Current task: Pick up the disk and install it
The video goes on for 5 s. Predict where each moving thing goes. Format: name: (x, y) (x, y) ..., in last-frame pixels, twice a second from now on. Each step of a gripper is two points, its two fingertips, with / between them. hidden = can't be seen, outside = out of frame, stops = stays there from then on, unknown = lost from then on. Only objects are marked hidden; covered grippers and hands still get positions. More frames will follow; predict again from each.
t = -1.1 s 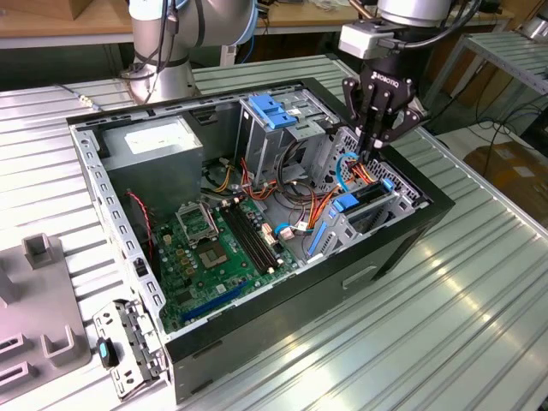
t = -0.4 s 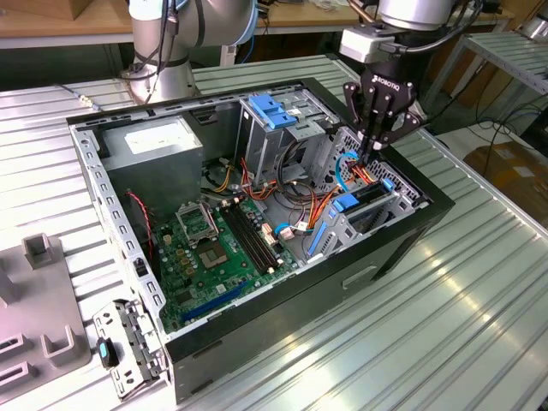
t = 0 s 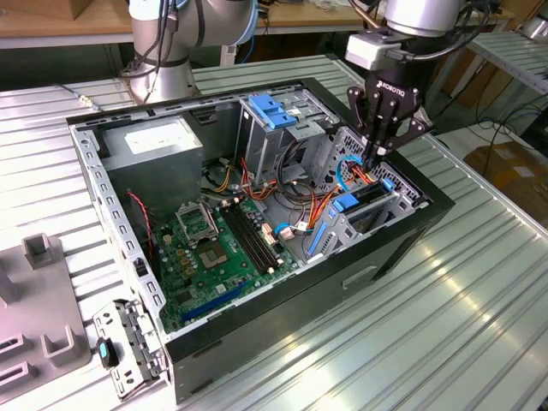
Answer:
gripper: (371, 161)/(374, 163) (371, 163)/(374, 165) (367, 162)/(370, 164) (369, 166)/(372, 168) (369, 167)/(372, 170) (370, 173)/(373, 176) (372, 176)/(375, 179) stops

